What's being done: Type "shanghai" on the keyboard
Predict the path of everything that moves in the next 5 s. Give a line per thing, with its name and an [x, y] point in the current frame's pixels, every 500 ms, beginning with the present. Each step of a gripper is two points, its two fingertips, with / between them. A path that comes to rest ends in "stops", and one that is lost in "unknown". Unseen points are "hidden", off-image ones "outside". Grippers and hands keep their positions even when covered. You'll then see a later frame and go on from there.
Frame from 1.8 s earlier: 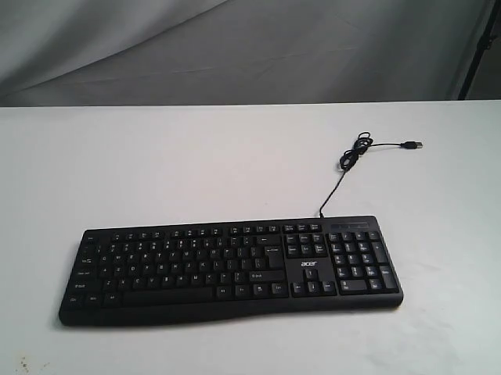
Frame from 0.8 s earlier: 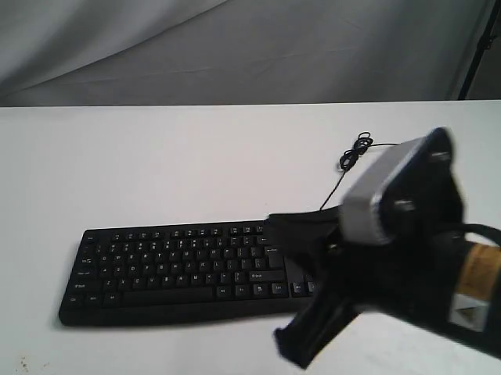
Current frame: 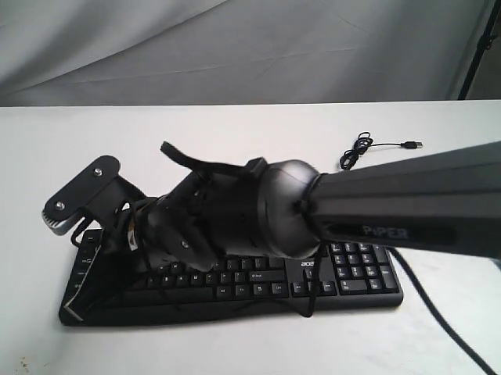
robot's right gripper: [108, 256]/[108, 256] [103, 261]/[103, 261] [105, 263]/[105, 263] [106, 265]/[106, 265] [107, 268]/[107, 268] [113, 269]/[113, 269] [112, 269]/[112, 269] [123, 244]/[123, 244] [169, 256]/[169, 256] [170, 261]/[170, 261] [170, 263]/[170, 263]

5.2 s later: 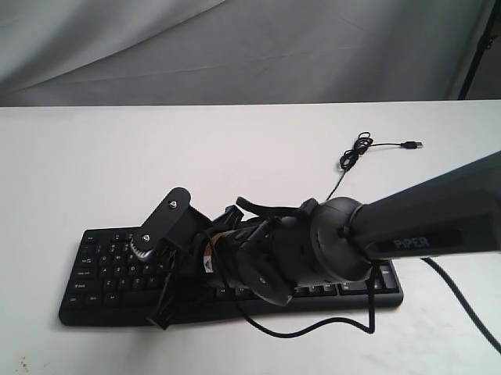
robot's right gripper: [171, 264]/[171, 264] [170, 264]/[170, 264] [166, 252]/[166, 252] [92, 260]/[92, 260] [91, 268]/[91, 268] [96, 265]/[96, 265] [99, 268]/[99, 268] [94, 256]/[94, 256] [177, 262]/[177, 262] [176, 271]/[176, 271] [176, 272]/[176, 272]

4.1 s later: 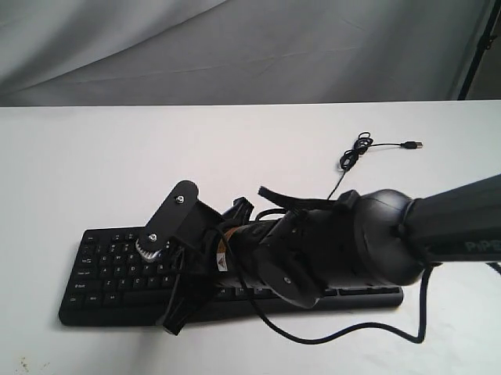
robot's right gripper: [176, 263]/[176, 263] [177, 273]/[177, 273] [176, 273]/[176, 273] [176, 273]/[176, 273] [147, 254]/[147, 254] [151, 264]/[151, 264] stops

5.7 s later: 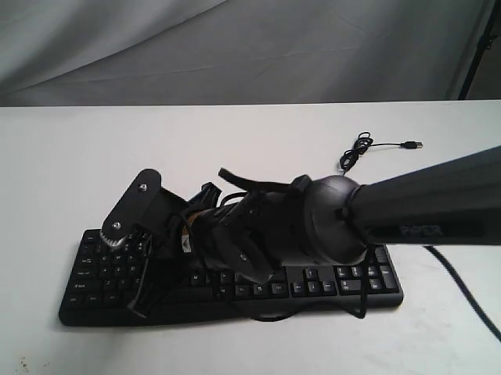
robot's right gripper: [150, 249]/[150, 249] [170, 260]/[170, 260] [168, 260]/[168, 260] [169, 264]/[169, 264] [115, 247]/[115, 247] [98, 268]/[98, 268] [93, 264]/[93, 264] [95, 267]/[95, 267] [98, 271]/[98, 271] [148, 234]/[148, 234] [192, 244]/[192, 244]

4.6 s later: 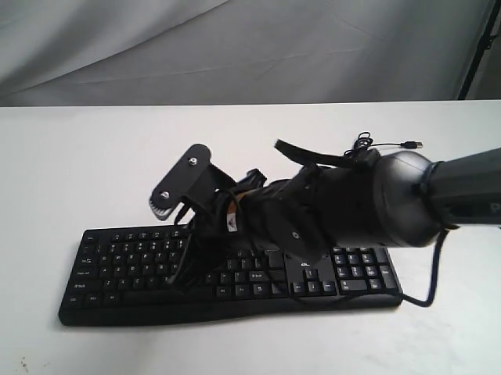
robot's right gripper: [186, 234]/[186, 234] [193, 247]/[193, 247] [191, 245]/[191, 245] [194, 251]/[194, 251] [194, 251]/[194, 251] [198, 251]/[198, 251] [193, 221]/[193, 221] [265, 260]/[265, 260] [344, 299]/[344, 299] [417, 276]/[417, 276] outside

